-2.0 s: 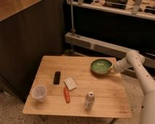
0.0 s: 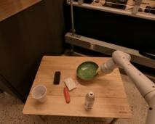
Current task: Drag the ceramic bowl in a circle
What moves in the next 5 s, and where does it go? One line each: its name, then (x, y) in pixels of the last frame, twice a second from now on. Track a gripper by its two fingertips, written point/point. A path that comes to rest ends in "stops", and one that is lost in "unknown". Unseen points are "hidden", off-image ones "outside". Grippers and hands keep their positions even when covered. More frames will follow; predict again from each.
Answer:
green ceramic bowl: (88, 71) (91, 71) (94, 71) (95, 76) (95, 81) (96, 86) (97, 91) (96, 89) (95, 88) (94, 87) (93, 86)
robot's right gripper: (96, 75)/(95, 74) (98, 74)/(97, 74) (104, 75)/(103, 74) (112, 78)/(111, 77) (116, 87)/(115, 87) (115, 95)/(114, 95) (109, 96)/(104, 94) (104, 92)/(102, 92) (95, 87)/(94, 87) (90, 83)/(89, 83) (91, 79)/(91, 79)

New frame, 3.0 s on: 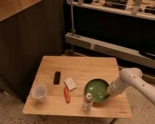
green ceramic bowl: (97, 91) (96, 89) (95, 88) (94, 87) (93, 86) (91, 84) (90, 83) (89, 82) (88, 81) (87, 79) (86, 78)
white rectangular sponge: (70, 84) (70, 83) (69, 83) (68, 83) (68, 83) (67, 83) (66, 82) (66, 82) (65, 82) (65, 82) (64, 81)
robot's right gripper: (109, 96)/(104, 94) (104, 92)/(102, 92) (95, 87)/(94, 87) (90, 83)/(89, 83) (91, 79)/(91, 79) (92, 75)/(91, 75) (93, 74)/(92, 74) (96, 75)/(95, 75) (97, 77)/(96, 77) (99, 80)/(98, 79) (96, 80)/(95, 80)

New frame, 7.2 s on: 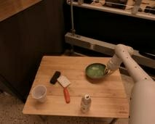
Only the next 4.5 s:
green ceramic bowl: (96, 71) (103, 73) (101, 76) (99, 79) (96, 83) (94, 86) (86, 87) (81, 85) (79, 80) (78, 73)
white rectangular sponge: (64, 81) (64, 81) (64, 81) (64, 81) (64, 81) (64, 81) (64, 81) (64, 81) (63, 81) (61, 79)
robot's right gripper: (105, 75)/(104, 74) (112, 77)/(111, 77) (119, 85)/(118, 84) (122, 93)/(121, 93) (114, 93)/(113, 92) (108, 92)/(107, 91) (97, 91)/(96, 91) (91, 87)/(90, 86) (88, 83)/(87, 83) (86, 73)/(85, 73)

